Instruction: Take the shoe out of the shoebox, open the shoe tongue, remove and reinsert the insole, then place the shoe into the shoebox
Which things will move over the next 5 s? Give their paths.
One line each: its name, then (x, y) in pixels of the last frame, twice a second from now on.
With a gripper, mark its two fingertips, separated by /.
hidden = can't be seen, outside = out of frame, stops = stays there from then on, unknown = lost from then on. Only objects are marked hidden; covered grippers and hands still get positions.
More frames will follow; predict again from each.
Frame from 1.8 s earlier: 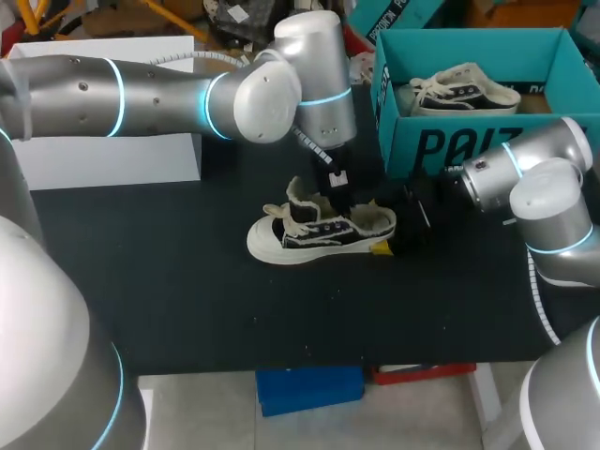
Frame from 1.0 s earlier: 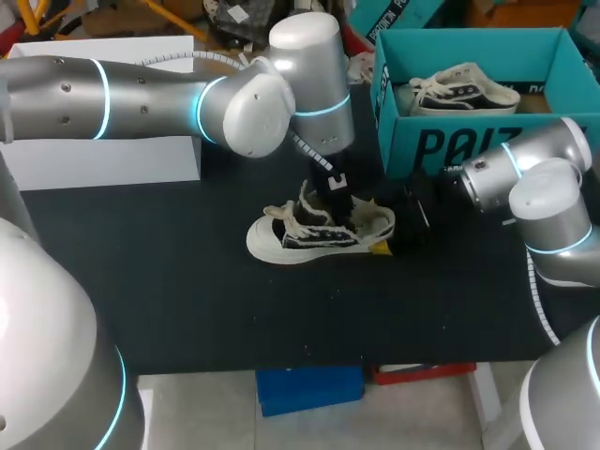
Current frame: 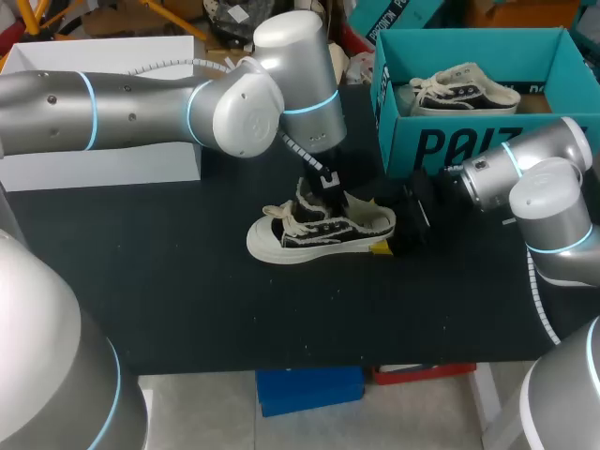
blue and white insole: (326, 233) (326, 233) (326, 233) hidden hidden hidden hidden hidden hidden hidden (328, 216)
robot's left gripper: (347, 237)/(347, 238) (349, 246)/(349, 246) (350, 243)/(351, 247) (347, 239)/(349, 247) (343, 230)/(346, 248) (342, 227)/(345, 243) (339, 226)/(343, 241) (334, 224)/(339, 239) (337, 232)/(337, 234) (335, 221)/(336, 223) (336, 210)/(337, 212)

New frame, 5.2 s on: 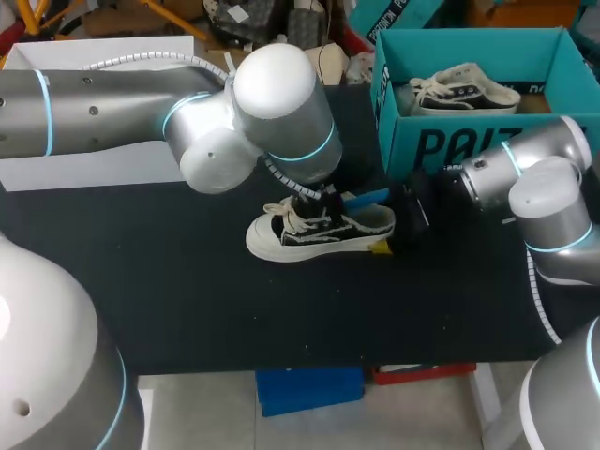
blue and white insole: (328, 216) (334, 220) (338, 223) (338, 223) (338, 223) (338, 223) hidden (350, 219) (365, 201) (382, 178) (363, 171)
robot's left gripper: (339, 210)/(339, 211) (350, 217)/(351, 220) (358, 212)/(360, 225) (370, 212)/(372, 224) (377, 212)/(379, 221) (373, 213)/(376, 223) (372, 215)/(374, 222) (380, 214)/(381, 218) (385, 192)/(386, 196) (404, 153)/(406, 156) (372, 142)/(372, 144)

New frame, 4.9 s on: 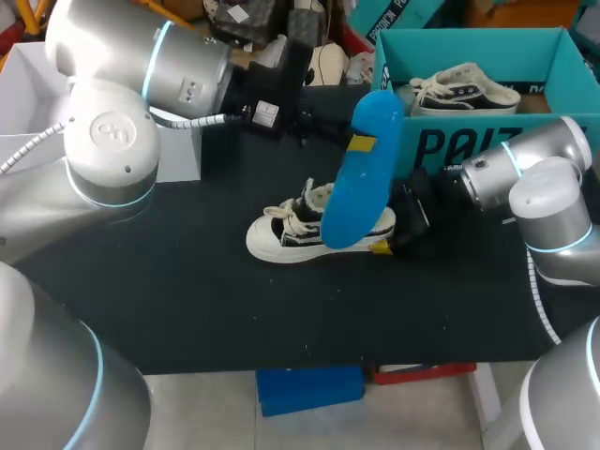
blue and white insole: (363, 172) (362, 167) (373, 149) (385, 131) (394, 116) stops
robot's left gripper: (374, 142)/(375, 144) (369, 127)/(370, 128) (385, 95)/(385, 96) (399, 67)/(399, 69) stops
robot's right gripper: (368, 249)/(360, 220) (368, 249)/(360, 220) (368, 249)/(360, 220) (368, 249)/(360, 220) (371, 250)/(362, 218) (382, 238)/(375, 210) (379, 244)/(372, 212) (371, 232)/(363, 201) (366, 237)/(357, 205) (360, 246)/(351, 213) (358, 247)/(350, 213)

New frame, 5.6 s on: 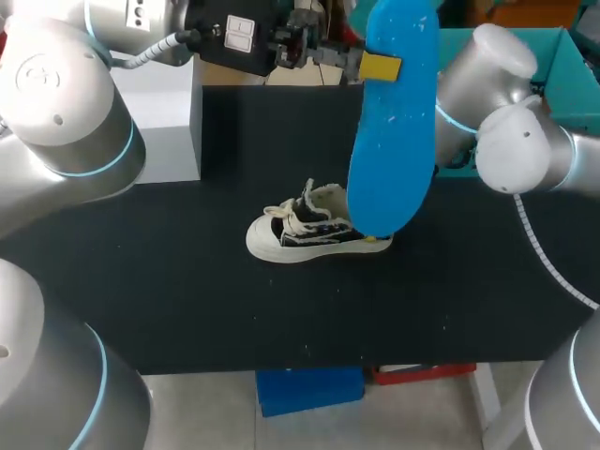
robot's right gripper: (365, 241)/(353, 206) (374, 244)/(362, 208) (377, 247)/(364, 214) (374, 247)/(362, 215) (380, 239)/(368, 209) (373, 219)/(363, 188) (351, 217)/(339, 186) (333, 219)/(319, 189) (323, 220)/(316, 204) (319, 214)/(319, 213) (319, 214)/(319, 213)

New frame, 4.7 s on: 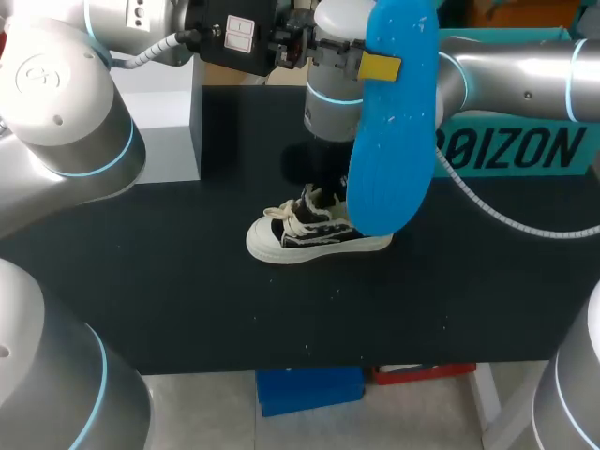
black canvas sneaker: (319, 228) (326, 219) (347, 201) (360, 193) (344, 199) (322, 209) (319, 221) (325, 224) stops
robot's right gripper: (319, 214)/(319, 213) (320, 213)/(320, 212) (350, 177)/(350, 177) (367, 177)/(367, 177) (361, 172)/(362, 172) (340, 194)/(340, 194) (335, 208)/(336, 208) (336, 212)/(352, 214) (322, 179)/(365, 189) (335, 176)/(372, 191) (347, 159)/(371, 183)

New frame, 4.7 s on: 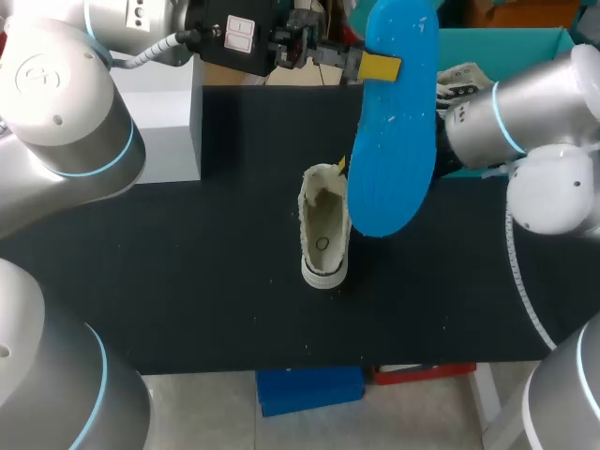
blue and white insole: (394, 116) (394, 116) (394, 116) (398, 102) (392, 144) (388, 165) (377, 186) (359, 227) (350, 248) (340, 260) (326, 250)
robot's left gripper: (398, 67)/(398, 68) (398, 67)/(398, 68) (398, 67)/(398, 68) (401, 62)/(401, 64) (396, 115)/(396, 119) (388, 142)/(388, 145) (390, 170)/(389, 175) (351, 230)/(350, 236) (352, 242)/(352, 247) (342, 274)/(341, 279) (317, 269)/(316, 273)
robot's right gripper: (339, 173)/(372, 191) (352, 154)/(371, 182) (364, 147)/(369, 180) (369, 148)/(368, 182) stops

